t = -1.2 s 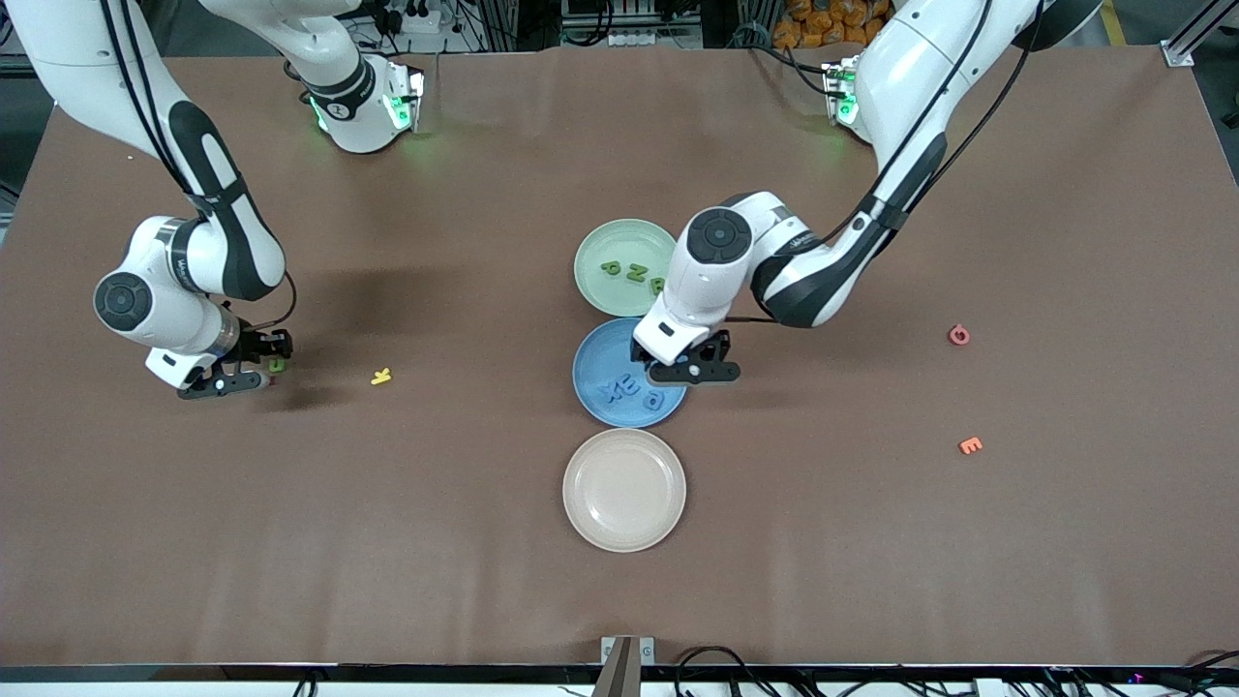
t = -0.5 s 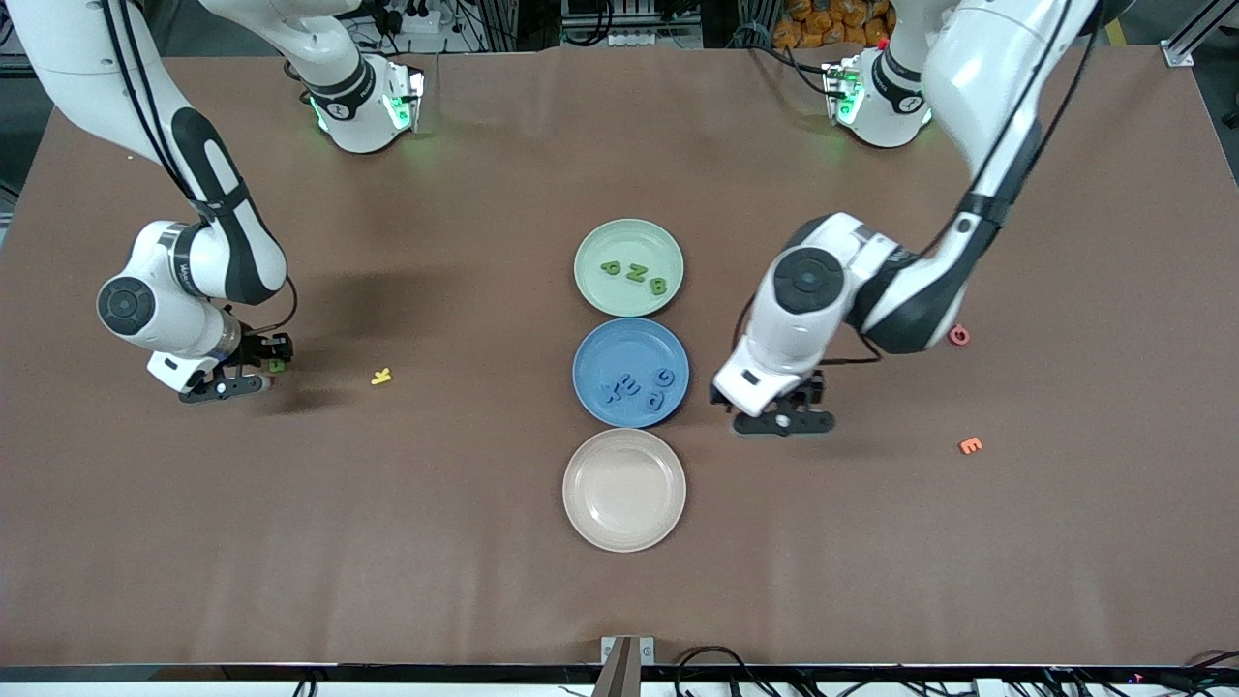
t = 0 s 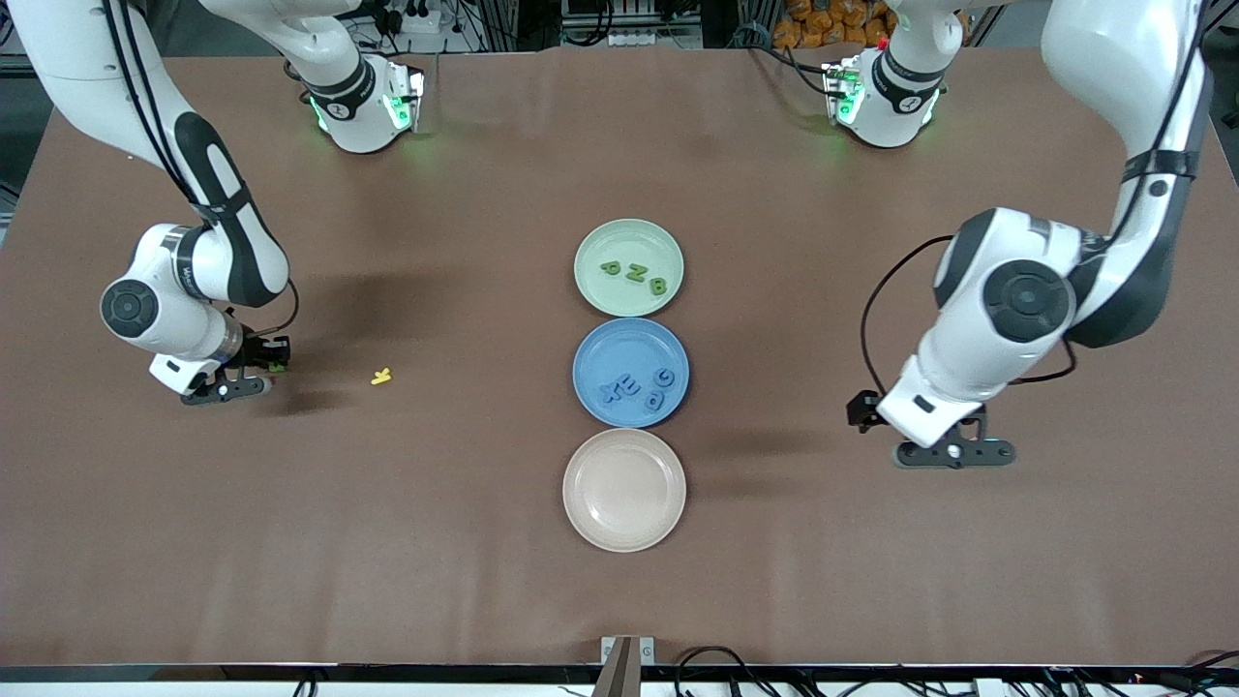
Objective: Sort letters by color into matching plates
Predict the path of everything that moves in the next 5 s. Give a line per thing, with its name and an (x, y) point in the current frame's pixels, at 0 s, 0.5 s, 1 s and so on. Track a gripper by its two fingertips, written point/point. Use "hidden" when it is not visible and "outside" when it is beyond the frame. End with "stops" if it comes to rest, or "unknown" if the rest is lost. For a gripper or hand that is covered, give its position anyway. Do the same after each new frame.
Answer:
small green letter: (277, 364) (277, 364) hidden hidden hidden hidden hidden hidden (606, 285) stops
robot's left gripper: (862, 428)/(927, 426) (910, 421)/(977, 421) (958, 404)/(1028, 404) (1018, 317)/(1100, 319) (1031, 263)/(1116, 266) (1033, 261)/(1118, 264) (1034, 273)/(1118, 276) (1028, 284)/(1109, 286) stops
robot's right gripper: (266, 363)/(283, 360) (268, 365)/(281, 362) (287, 361)/(300, 359) (333, 355)/(346, 355) (432, 335)/(446, 336) (521, 299)/(535, 300) (591, 262)/(605, 263) (610, 257)/(623, 258) (601, 253)/(635, 259) (593, 248)/(637, 257) (508, 263)/(558, 271)

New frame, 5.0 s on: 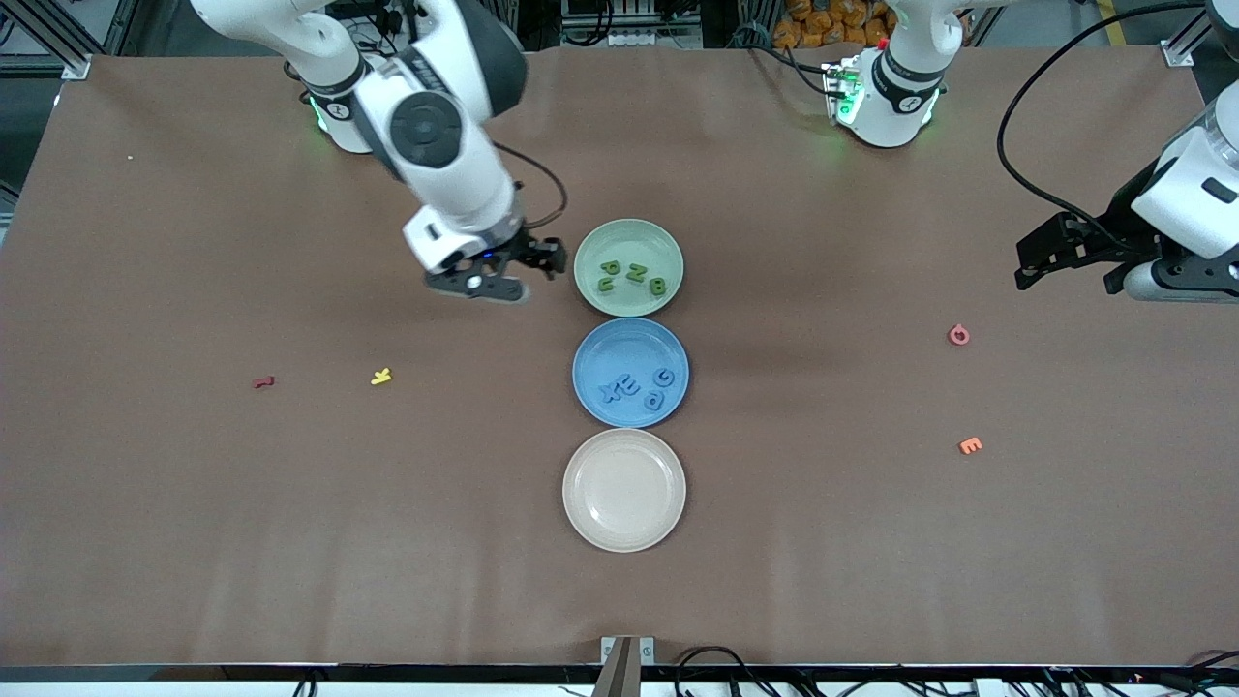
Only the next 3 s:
robot's right gripper: (498, 266)/(549, 273) (381, 297)/(440, 306) (271, 327)/(331, 329) (187, 319)/(249, 322) (127, 306)/(197, 311) (81, 290)/(154, 296) (55, 257)/(138, 254)

